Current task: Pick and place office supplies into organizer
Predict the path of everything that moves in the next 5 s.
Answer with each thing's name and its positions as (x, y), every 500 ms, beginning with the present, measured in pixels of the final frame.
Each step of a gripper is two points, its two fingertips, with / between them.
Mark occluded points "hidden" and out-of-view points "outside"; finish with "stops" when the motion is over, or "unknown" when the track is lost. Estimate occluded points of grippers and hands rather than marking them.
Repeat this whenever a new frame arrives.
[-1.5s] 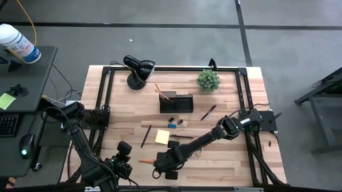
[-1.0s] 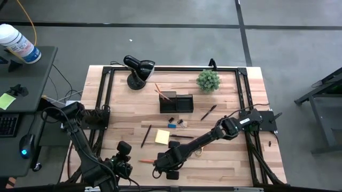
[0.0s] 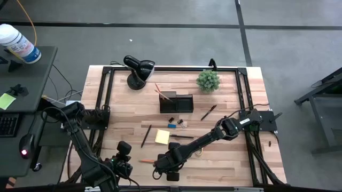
orange pencil: (152, 162) (152, 162) (152, 162) (152, 161) (152, 160) (155, 158) (158, 155) (162, 153) hidden (162, 154) (162, 153)
robot's right gripper: (172, 167)/(172, 161) (172, 167)/(172, 162) (172, 165)/(172, 163) (172, 165)/(172, 165) (172, 162)/(172, 162) (171, 158)/(171, 158) (171, 152)/(171, 152) (172, 138)/(172, 138) (179, 150)/(179, 150) (181, 146)/(179, 142) (177, 142)/(175, 140)

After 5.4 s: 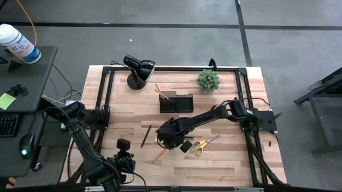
orange pencil: (162, 153) (165, 151) (165, 153) (165, 153) (165, 153) (164, 153) (164, 153) (164, 153) (164, 148) (171, 116) (176, 93)
robot's right gripper: (175, 142)/(173, 140) (177, 141)/(175, 139) (177, 141)/(175, 139) (178, 140)/(176, 138) (179, 140)/(177, 138) (180, 139)/(178, 137) (180, 139)/(178, 137) (179, 139)/(179, 139) (179, 136)/(179, 136) (184, 109)/(184, 109) (197, 83)/(197, 83)

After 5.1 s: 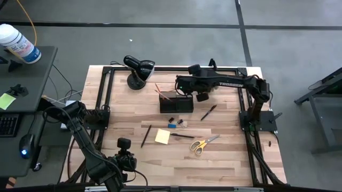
robot's left gripper: (133, 155)/(133, 155) (133, 155)/(133, 155) (133, 155)/(133, 155) (133, 154)/(133, 154) (134, 155)/(134, 155) (134, 154)/(134, 154) (139, 147)/(139, 147) (141, 146)/(141, 146) (145, 136)/(145, 136) (150, 130)/(150, 130) (152, 125)/(152, 125)
robot's right gripper: (198, 81)/(198, 81) (197, 81)/(197, 81) (194, 80)/(194, 80) (188, 84)/(188, 83) (183, 85)/(181, 82) (181, 117)/(181, 114) (204, 123)/(205, 121) (215, 118)/(217, 116) (210, 111)/(213, 111) (213, 107)/(217, 107) (210, 107)/(214, 108)

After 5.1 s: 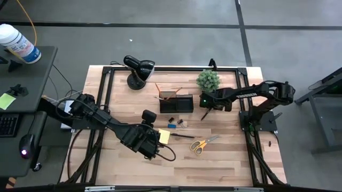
black pen: (209, 113) (210, 113) (213, 113) (207, 108) (192, 96) (177, 83) (167, 86) (164, 90) (162, 92) stops
robot's left gripper: (152, 124)/(152, 124) (153, 122)/(153, 122) (153, 122)/(153, 122) (153, 121)/(153, 121) (150, 117)/(150, 117) (147, 112)/(147, 112) (145, 111)/(145, 111) (145, 111)/(145, 111) (145, 111)/(145, 111) stops
robot's right gripper: (210, 107)/(215, 108) (211, 109)/(215, 110) (212, 108)/(213, 108) (209, 108)/(210, 108) (195, 99)/(196, 99) (175, 76)/(176, 75) (164, 82)/(165, 82) (162, 86)/(163, 85) (160, 88)/(162, 86) (164, 91)/(165, 88) (177, 121)/(177, 119)

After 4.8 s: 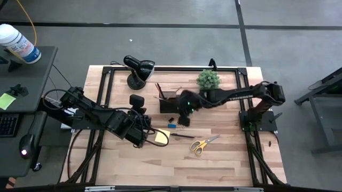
robot's left gripper: (146, 109)/(146, 109) (145, 110)/(145, 110) (136, 116)/(136, 116) stops
robot's right gripper: (175, 113)/(175, 110) (177, 131)/(177, 129) (177, 136)/(177, 134) (175, 133)/(176, 130) (176, 134)/(176, 131) (175, 137)/(175, 134) (176, 140)/(176, 137) stops

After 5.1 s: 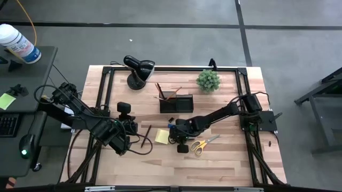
robot's right gripper: (175, 141)/(175, 140) (175, 139)/(175, 139) (171, 137)/(171, 137) (176, 136)/(176, 134) (174, 137)/(174, 135) (175, 140)/(175, 138) (180, 147)/(179, 144) (179, 148)/(177, 145) (180, 150)/(178, 147) (181, 151)/(179, 148) (180, 150)/(180, 150)

